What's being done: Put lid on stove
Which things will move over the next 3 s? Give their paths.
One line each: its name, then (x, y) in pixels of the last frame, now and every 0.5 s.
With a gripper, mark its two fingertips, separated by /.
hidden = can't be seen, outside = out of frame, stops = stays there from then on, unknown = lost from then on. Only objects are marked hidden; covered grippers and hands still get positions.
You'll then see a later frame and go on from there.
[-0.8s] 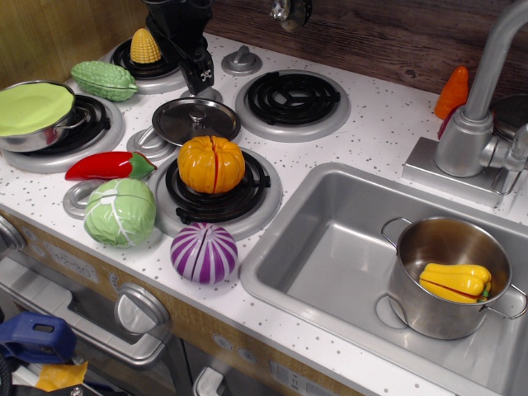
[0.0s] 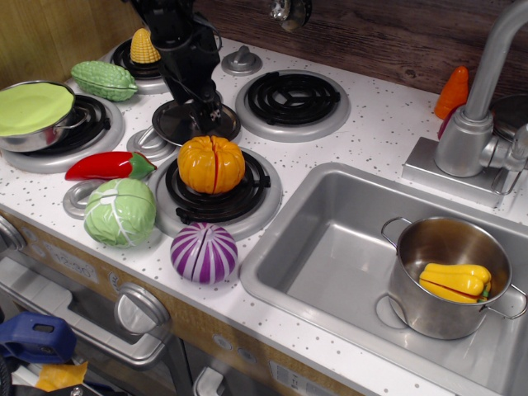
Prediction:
round metal lid: (196, 122) (194, 123) (197, 114) (210, 93) (243, 86) (275, 84) (291, 90)
black robot gripper: (212, 127)/(185, 107) (204, 125)/(188, 113) (205, 115)/(197, 108) (222, 93)/(213, 87) (253, 87)/(244, 81) (284, 85)/(275, 79) (300, 87)/(291, 81)

